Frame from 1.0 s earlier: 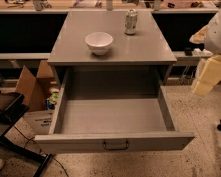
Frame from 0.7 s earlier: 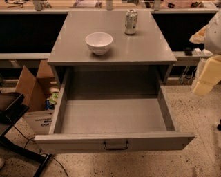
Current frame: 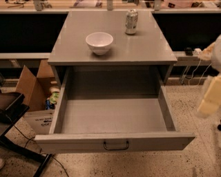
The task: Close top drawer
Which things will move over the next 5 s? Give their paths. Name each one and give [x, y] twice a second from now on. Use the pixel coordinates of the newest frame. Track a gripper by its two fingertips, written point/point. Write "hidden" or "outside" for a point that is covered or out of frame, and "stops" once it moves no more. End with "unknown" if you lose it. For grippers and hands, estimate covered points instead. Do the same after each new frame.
grey drawer with black handle: [114, 109] [114, 109] [114, 109] [114, 109] [114, 109] [114, 109] [114, 109] [114, 109] [114, 109] [114, 104] [113, 98]
robot gripper with yellow fingers: [199, 56]/[200, 114] [210, 109]/[208, 139] [212, 132]/[209, 148] [209, 141]/[207, 150] [206, 149]/[205, 151] [201, 150]/[200, 153] [189, 156]/[188, 158] [176, 151]/[175, 153] [164, 146]/[163, 148] [158, 139]/[157, 142] [154, 133]/[152, 135]

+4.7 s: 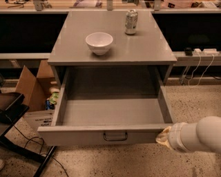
grey drawer with black handle: [114, 102] [113, 96] [112, 90] [112, 83] [112, 78] [112, 75] [112, 73] [112, 72] [112, 72] [111, 70] [111, 68]
robot gripper with yellow fingers: [157, 138]/[156, 140] [152, 131]/[151, 133] [147, 122]/[146, 124] [141, 112]/[140, 114] [136, 104]/[135, 107] [131, 99]/[130, 102] [128, 96]/[127, 99] [126, 95]/[125, 98] [126, 95]/[125, 98] [128, 89]/[124, 109] [130, 85]/[124, 112]

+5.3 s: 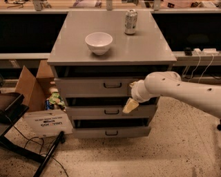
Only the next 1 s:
robot gripper with yellow fingers: [130, 85]/[124, 112] [128, 88]/[125, 100] [127, 85]/[127, 88]

